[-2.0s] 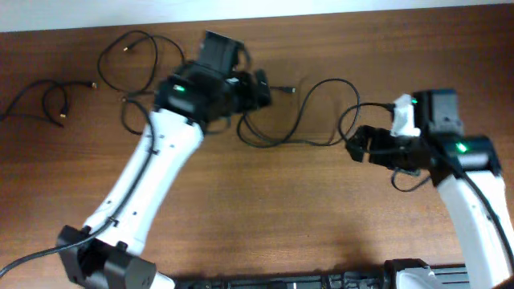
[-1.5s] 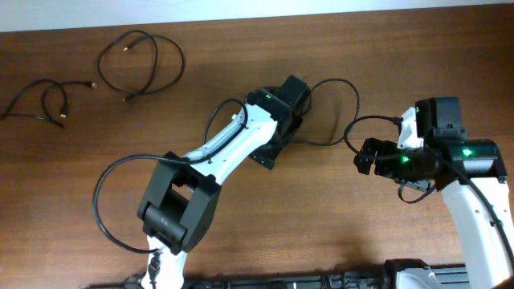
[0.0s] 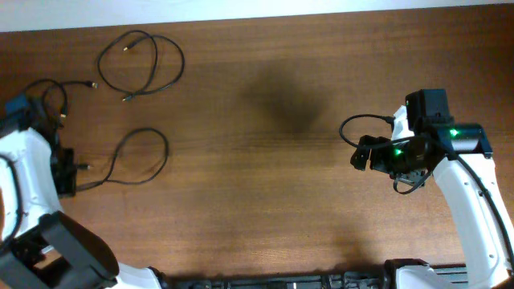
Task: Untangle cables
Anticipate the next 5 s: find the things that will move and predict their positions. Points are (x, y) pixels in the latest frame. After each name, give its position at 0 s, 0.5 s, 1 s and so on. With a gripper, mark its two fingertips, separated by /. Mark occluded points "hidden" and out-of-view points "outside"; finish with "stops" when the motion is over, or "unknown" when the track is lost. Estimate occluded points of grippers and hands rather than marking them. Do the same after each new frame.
long black cable: (114, 164) (97, 175) (91, 189) (92, 199) stops
robot's left gripper: (70, 190)/(70, 189) (54, 179)/(63, 139) (90, 101)/(100, 81) (135, 91)/(183, 90) (101, 128)/(158, 127) (110, 157)/(164, 155) (90, 281)/(149, 281) outside outside (110, 196)/(162, 195) (134, 169)/(179, 168)

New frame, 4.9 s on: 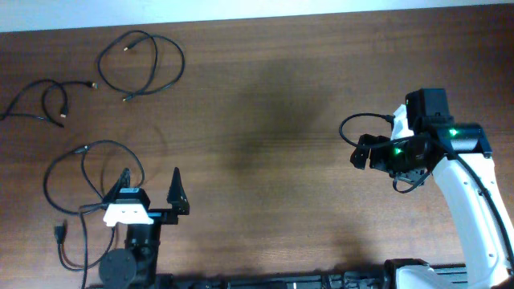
robot's left gripper: (131, 170)/(176, 170) (142, 170)/(184, 170) (144, 172)/(185, 172) (138, 173)/(180, 171) stops
robot's right gripper: (352, 160)/(390, 172) (352, 160)/(390, 172) (352, 160)/(390, 172) (352, 160)/(390, 172) (352, 160)/(390, 172) (356, 164)/(395, 172) (377, 197)/(422, 200) (389, 239)/(437, 238) (373, 180)/(417, 170) (358, 161)/(398, 154) (364, 160)/(406, 156)

